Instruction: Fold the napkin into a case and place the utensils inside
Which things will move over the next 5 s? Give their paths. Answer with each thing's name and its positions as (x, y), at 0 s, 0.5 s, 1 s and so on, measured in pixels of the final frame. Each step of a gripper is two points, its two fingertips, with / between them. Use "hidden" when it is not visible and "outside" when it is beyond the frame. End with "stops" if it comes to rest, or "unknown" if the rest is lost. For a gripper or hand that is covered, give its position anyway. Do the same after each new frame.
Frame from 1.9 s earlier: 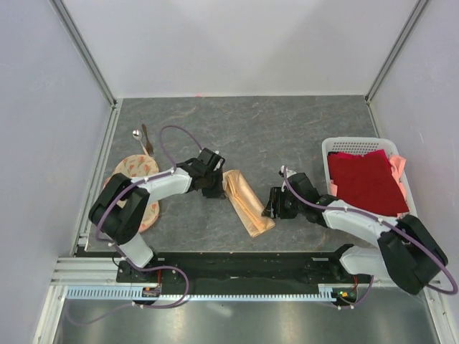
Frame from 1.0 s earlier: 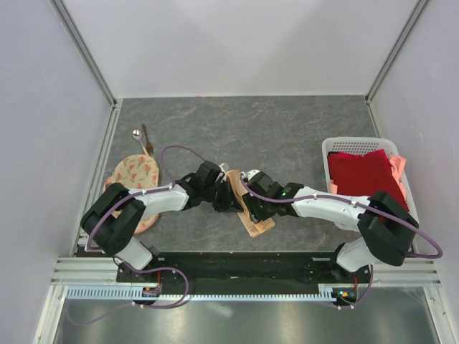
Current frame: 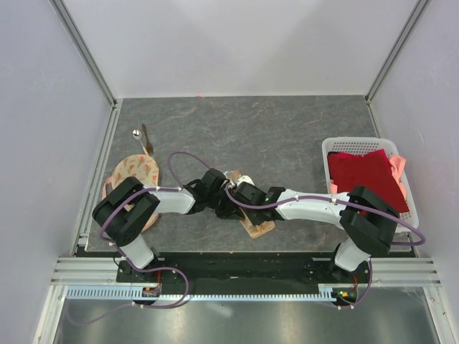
robot's left gripper: (244, 218)/(244, 218) (246, 217)/(246, 217) (247, 220)/(247, 220) (244, 218)/(244, 218) (230, 197)/(230, 197) (227, 185)/(229, 184) (228, 184)/(231, 184) (230, 181)/(234, 180) (233, 181)/(239, 181) (233, 182)/(239, 183) (236, 182)/(236, 182)
robot's right gripper: (256, 218)/(256, 218) (254, 222)/(254, 222) (247, 215)/(247, 215) (251, 223)/(251, 222) (246, 199)/(257, 197) (238, 178)/(248, 178) (240, 178)/(247, 178) (244, 179)/(245, 179) stops

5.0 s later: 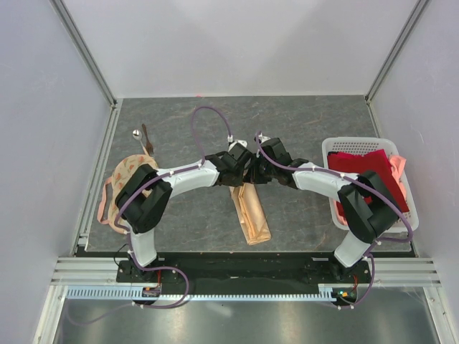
robot's left gripper: (236, 182)/(236, 182) (237, 185)/(237, 185) (234, 186)/(234, 186) (235, 185)/(235, 185) (236, 184)/(236, 184) (232, 186)/(232, 186) (232, 186)/(232, 186) (231, 184)/(231, 184) (227, 185)/(230, 184) (224, 181)/(224, 181) (223, 187)/(223, 187)
robot's right gripper: (245, 180)/(245, 180) (235, 188)/(235, 188) (237, 185)/(240, 186) (238, 188)/(239, 188) (234, 190)/(234, 190) (236, 185)/(239, 185) (235, 185)/(237, 185) (230, 188)/(230, 188) (230, 188)/(234, 188) (233, 186)/(235, 185) (229, 185)/(229, 185)

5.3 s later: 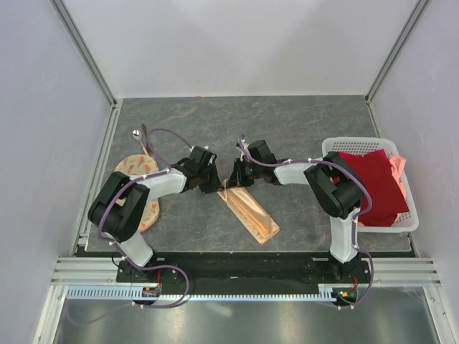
robot's left gripper: (224, 189)/(224, 189) (224, 185)/(224, 185) (226, 188)/(226, 188) (228, 183)/(228, 183) (231, 189)/(231, 189) (230, 185)/(230, 185) (225, 207)/(225, 207) (230, 211)/(230, 211) (226, 212)/(226, 212) (231, 203)/(231, 203) (231, 208)/(231, 208)
robot's right gripper: (227, 187)/(227, 187) (230, 182)/(230, 182) (226, 194)/(226, 194) (235, 188)/(235, 188) (237, 198)/(237, 198) (243, 200)/(244, 200) (239, 213)/(246, 210) (236, 214)/(245, 210) stops

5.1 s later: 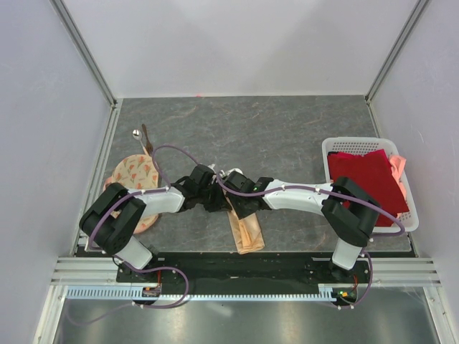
peach satin napkin: (242, 217) (242, 218) (241, 219) (240, 219) (240, 219) (238, 219) (235, 219) (211, 219) (208, 214) (217, 212) (222, 210)
robot's left gripper: (231, 208)/(231, 208) (232, 209)/(232, 209) (230, 208)/(230, 208) (225, 200)/(225, 200) (203, 192)/(203, 192) (202, 198)/(202, 198) (203, 199)/(203, 199) (195, 198)/(195, 198) (186, 190)/(186, 190) (197, 195)/(197, 195) (211, 192)/(211, 192)
robot's right gripper: (239, 215)/(242, 213) (238, 214)/(238, 214) (234, 218)/(237, 216) (228, 215)/(239, 210) (228, 214)/(240, 210) (226, 215)/(235, 212) (231, 212)/(231, 212) (208, 208)/(208, 208) (204, 205)/(204, 205) (217, 203)/(217, 203) (235, 195)/(244, 194)

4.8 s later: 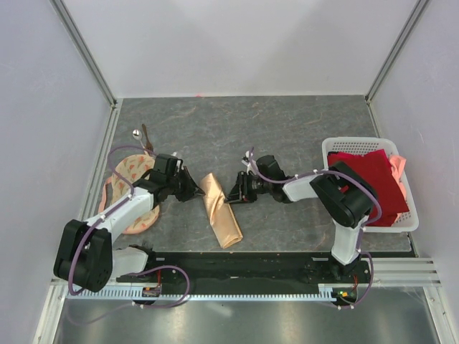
brown wooden fork: (147, 140) (147, 140) (147, 140) (147, 140) (147, 140) (147, 140) (147, 140) (147, 140) (181, 143) (219, 148) (240, 163)
robot's left gripper: (204, 193)/(204, 193) (214, 192)/(214, 192) (218, 182)/(218, 182) (220, 175)/(220, 175) (210, 166)/(215, 163) (166, 129)/(177, 123) (144, 133)/(152, 129) (147, 144)/(150, 142) (161, 136)/(161, 136) (222, 154)/(222, 154) (243, 167)/(243, 167)
robot's right gripper: (226, 201)/(229, 202) (226, 210)/(234, 207) (239, 223)/(243, 221) (240, 220)/(245, 217) (236, 232)/(240, 230) (232, 223)/(245, 214) (241, 218)/(257, 208) (248, 212)/(264, 203) (247, 217)/(263, 209) (232, 203)/(247, 197) (237, 191)/(246, 187)

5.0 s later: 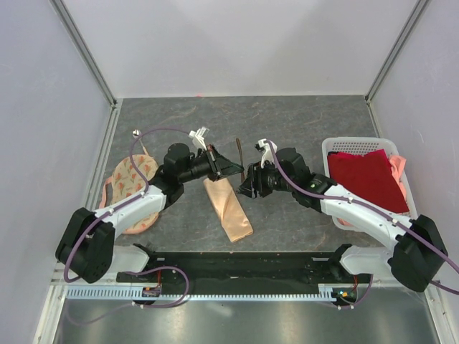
brown wooden fork: (241, 163) (240, 166) (241, 170) (238, 175) (240, 186) (245, 191) (246, 193) (247, 197) (246, 207) (243, 217) (240, 227)
robot's left gripper: (243, 168)/(243, 168) (240, 172)/(244, 169) (244, 165)/(244, 164) (245, 163)/(245, 163) (248, 180)/(248, 180) (255, 186)/(255, 186) (254, 185)/(254, 185) (250, 180)/(251, 184) (227, 169)/(230, 170) (215, 178)/(215, 178) (215, 183)/(215, 183)
robot's right gripper: (237, 190)/(246, 187) (242, 188)/(242, 188) (245, 194)/(245, 194) (248, 213)/(258, 206) (245, 216)/(248, 209) (242, 214)/(243, 209) (243, 211)/(243, 211) (246, 215)/(246, 215) (252, 226)/(252, 226) (247, 237)/(247, 237) (248, 240)/(248, 240)

